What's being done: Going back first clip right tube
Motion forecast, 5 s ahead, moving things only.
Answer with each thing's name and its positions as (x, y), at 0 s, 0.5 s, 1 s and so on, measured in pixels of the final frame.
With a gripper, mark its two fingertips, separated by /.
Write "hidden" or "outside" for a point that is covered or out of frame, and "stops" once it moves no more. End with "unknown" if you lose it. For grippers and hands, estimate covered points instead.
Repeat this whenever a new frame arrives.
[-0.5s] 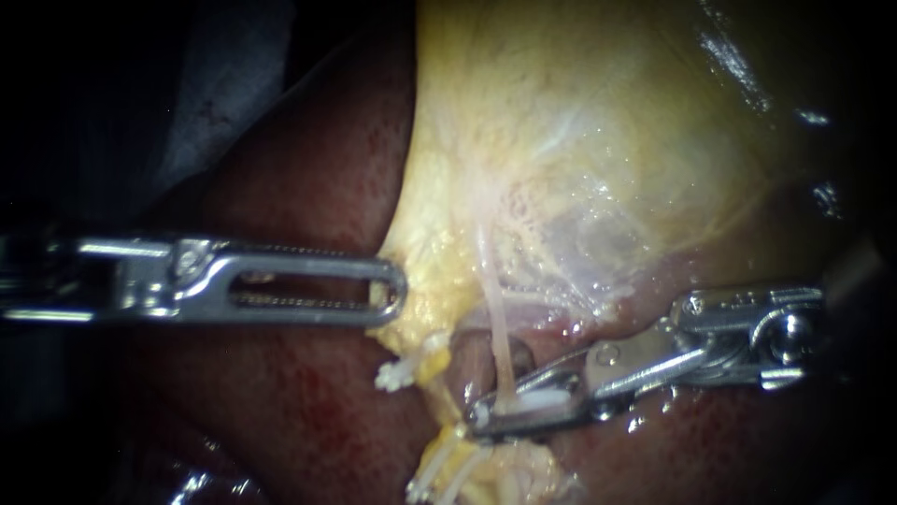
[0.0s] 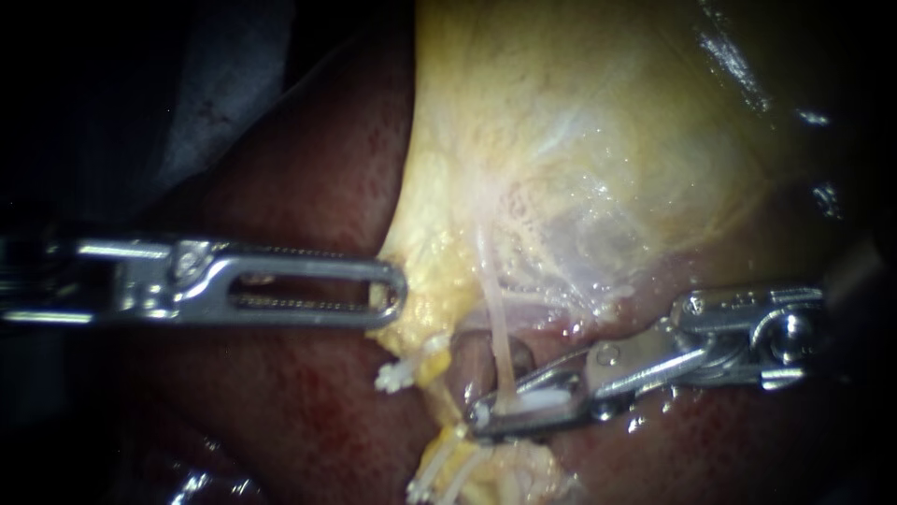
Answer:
white surgical clip: (521, 405) (540, 393) (559, 380) (571, 373) (552, 386) (534, 399) (524, 407) (525, 407) (531, 405) (539, 403) (547, 403)
yellow gallbladder: (589, 147) (589, 147) (589, 146) (589, 146) (589, 147) (590, 147) (591, 147) (594, 147) (601, 147) (611, 148) (621, 149)
left gripper: (406, 295)/(398, 285) (406, 295)/(398, 285) (406, 295)/(398, 285) (406, 294)/(398, 285) (406, 294)/(398, 284) (406, 293)/(398, 284) (407, 291)/(399, 282) (411, 292)/(403, 283) (428, 293)/(419, 284) (460, 294)/(451, 286) (495, 296)/(485, 288)
right gripper: (471, 411)/(468, 431) (495, 392)/(497, 427) (520, 374)/(525, 423) (540, 359)/(548, 421) (540, 358)/(547, 427) (540, 358)/(546, 433) (578, 339)/(590, 414) (646, 258)/(667, 341) (661, 239)/(685, 325) stops

